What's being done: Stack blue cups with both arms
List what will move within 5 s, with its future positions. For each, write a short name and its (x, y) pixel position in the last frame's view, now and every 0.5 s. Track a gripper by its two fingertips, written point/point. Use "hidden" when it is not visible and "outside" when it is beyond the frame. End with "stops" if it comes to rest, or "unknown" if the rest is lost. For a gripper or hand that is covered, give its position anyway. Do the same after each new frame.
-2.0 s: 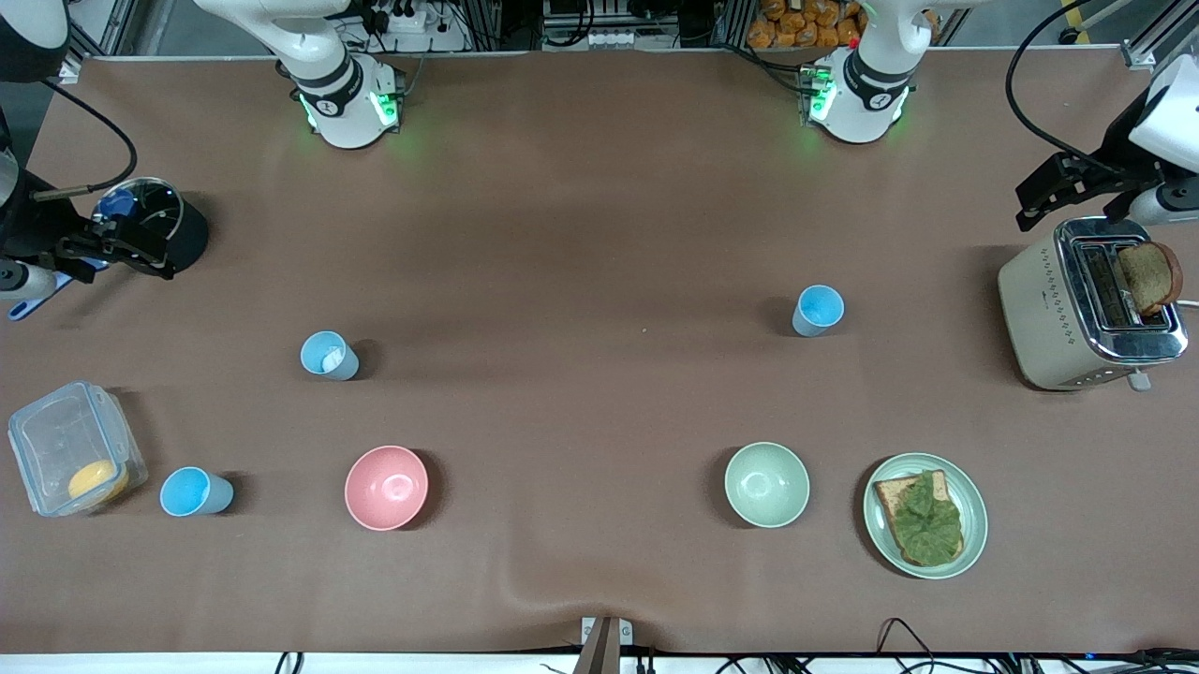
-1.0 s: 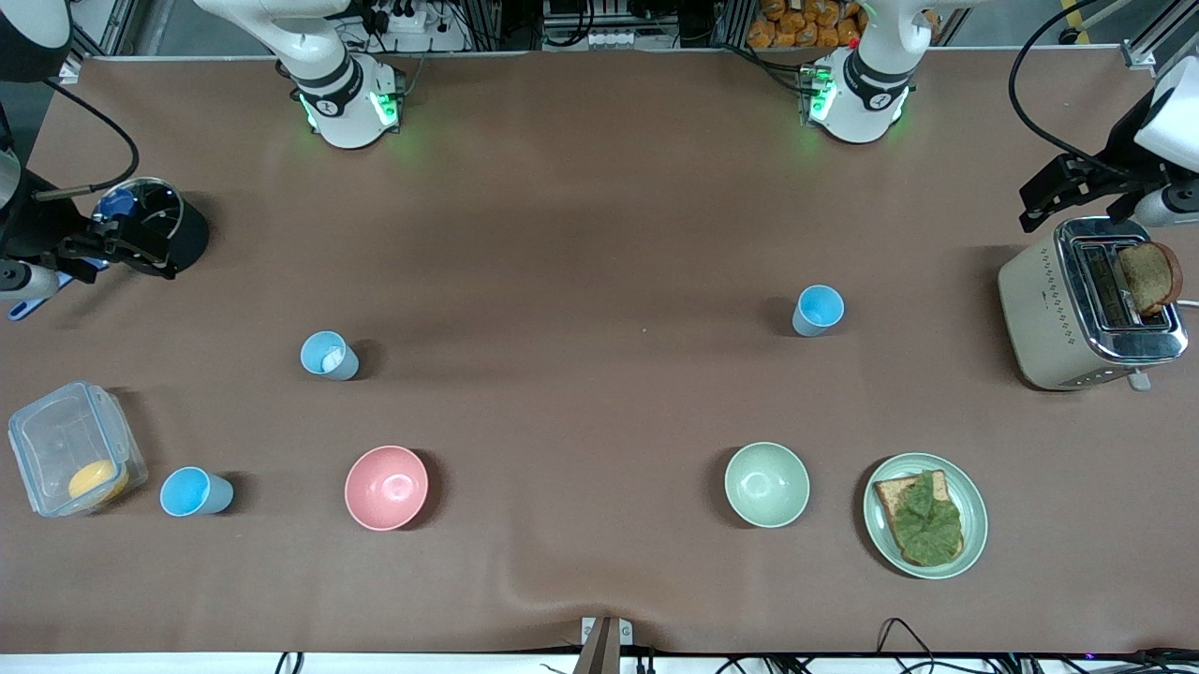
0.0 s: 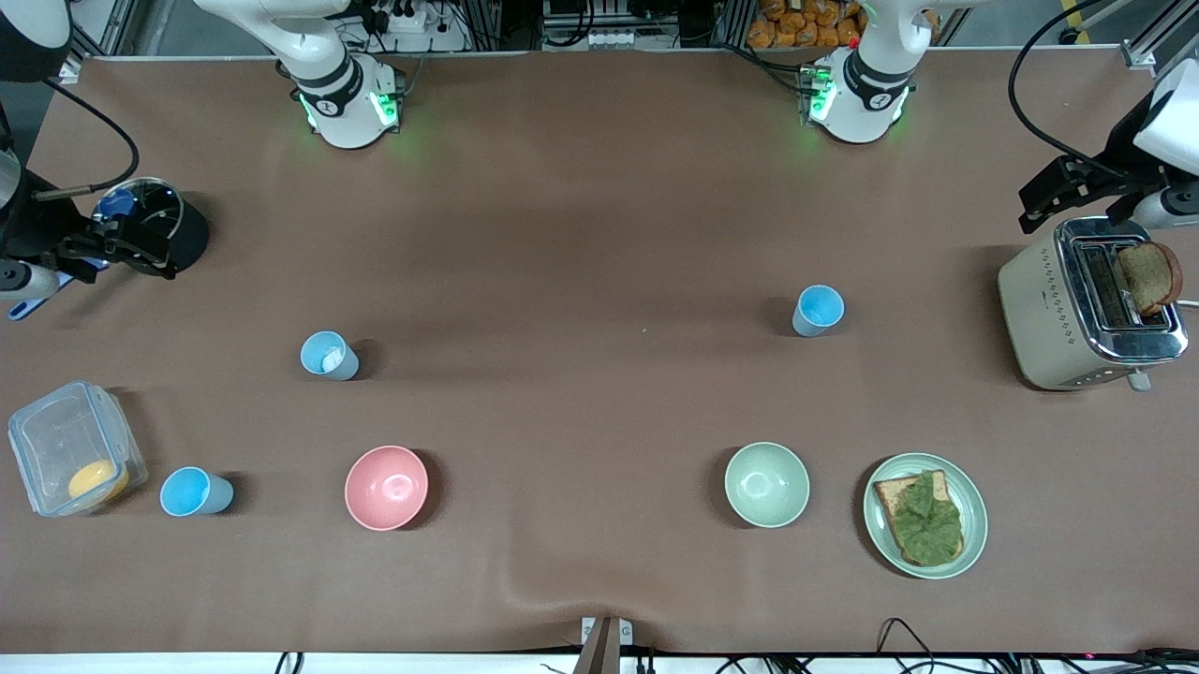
robot's right gripper: (97, 275)/(170, 272) (97, 276)/(170, 272) (98, 277)/(171, 273) (97, 277)/(170, 274) (97, 277)/(169, 274) (97, 277)/(169, 274) (91, 278)/(163, 277) (90, 279)/(162, 277) (90, 279)/(162, 277) (96, 281)/(167, 279) (192, 333)/(252, 329)

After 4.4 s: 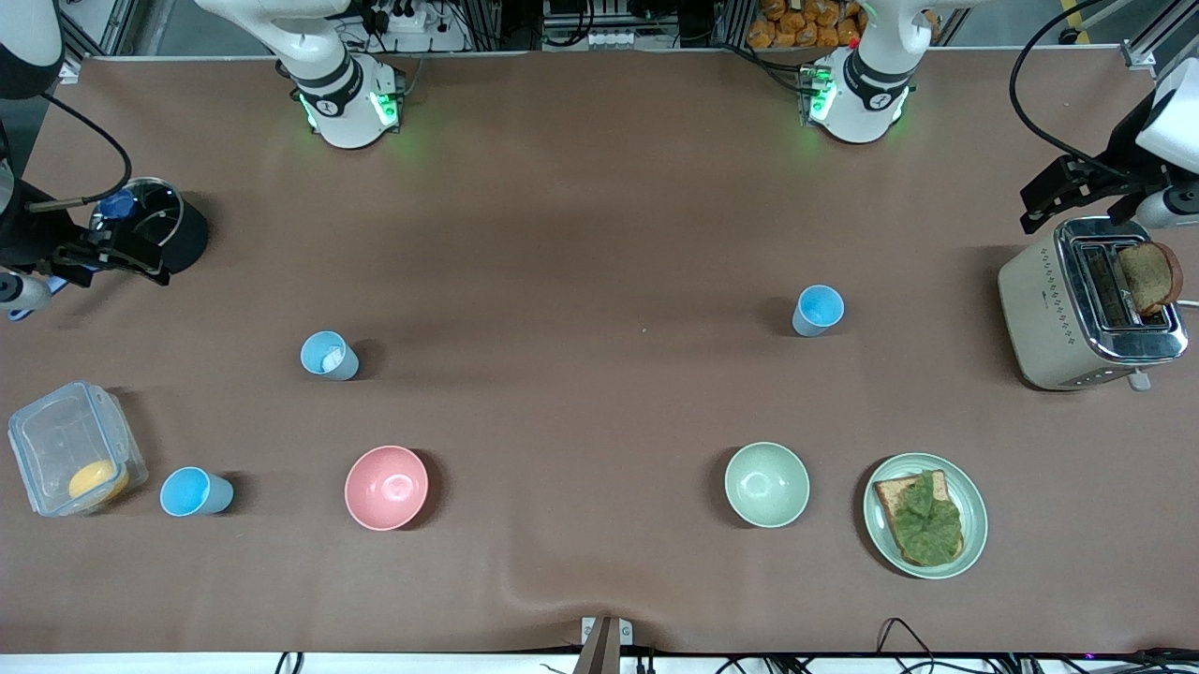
pale blue cup with white contents: (330, 356) (330, 356) (330, 356) (330, 356) (332, 356) (356, 350) (442, 333) (565, 309) (601, 318) stops
robot's left gripper: (1028, 228)/(1108, 219) (1028, 228)/(1108, 220) (1028, 229)/(1108, 220) (1028, 229)/(1108, 220) (1028, 229)/(1108, 220) (1029, 229)/(1109, 220) (1031, 229)/(1111, 220) (1056, 229)/(1135, 217) stops
robot's right gripper: (93, 279)/(164, 278) (179, 325)/(241, 322) (255, 359)/(309, 353) (279, 364)/(330, 349) (296, 363)/(321, 354) (314, 359)/(316, 359) (427, 335)/(429, 335) (557, 302)/(559, 302) (580, 312)/(591, 313) (505, 312)/(559, 320) (291, 330)/(356, 336)

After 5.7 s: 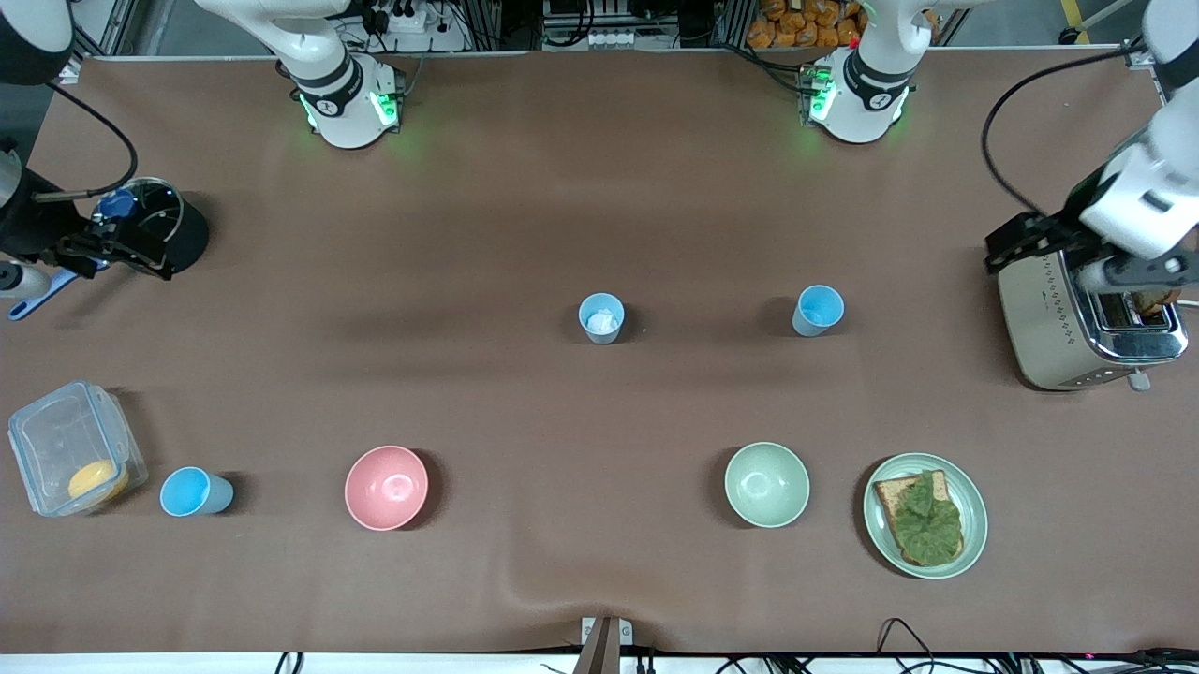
blue cup: (817, 311) (817, 311) (817, 311) (817, 311) (817, 311) (817, 312) (819, 314) (802, 316) (739, 300) (674, 281) (631, 269)
robot's left gripper: (991, 269)/(1065, 264) (892, 304)/(953, 300) (788, 314)/(843, 311) (773, 308)/(823, 307) (775, 305)/(811, 304) (794, 301)/(803, 301) (804, 303)/(806, 303) (792, 306)/(794, 306) (718, 285)/(721, 285) (643, 258)/(646, 258) (601, 265)/(603, 265)

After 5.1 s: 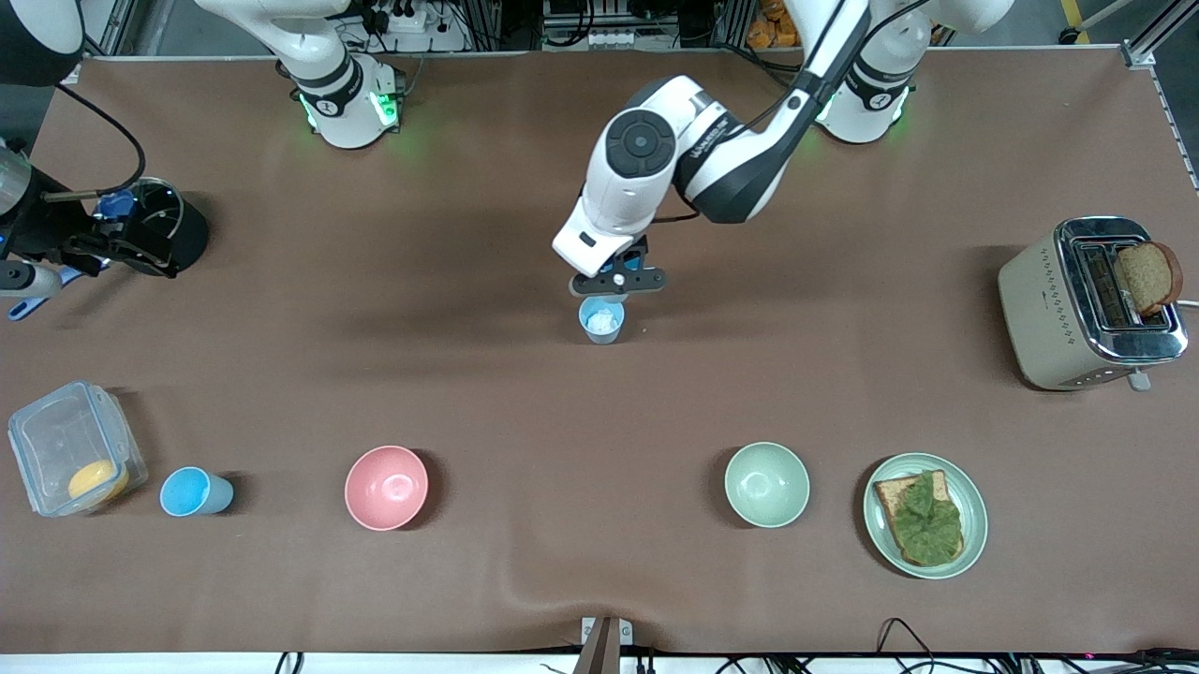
blue cup: (620, 266) (610, 285) (603, 299) (602, 304) stops
robot's left gripper: (594, 267)/(596, 267) (588, 280)/(590, 279) (582, 290)/(584, 290) (582, 292)/(584, 292) (582, 295)/(584, 294) (579, 294)/(585, 293) (561, 298)/(604, 292) (651, 315)/(709, 299) (829, 294)/(895, 285) (965, 249)/(1040, 245) (972, 213)/(1047, 210)

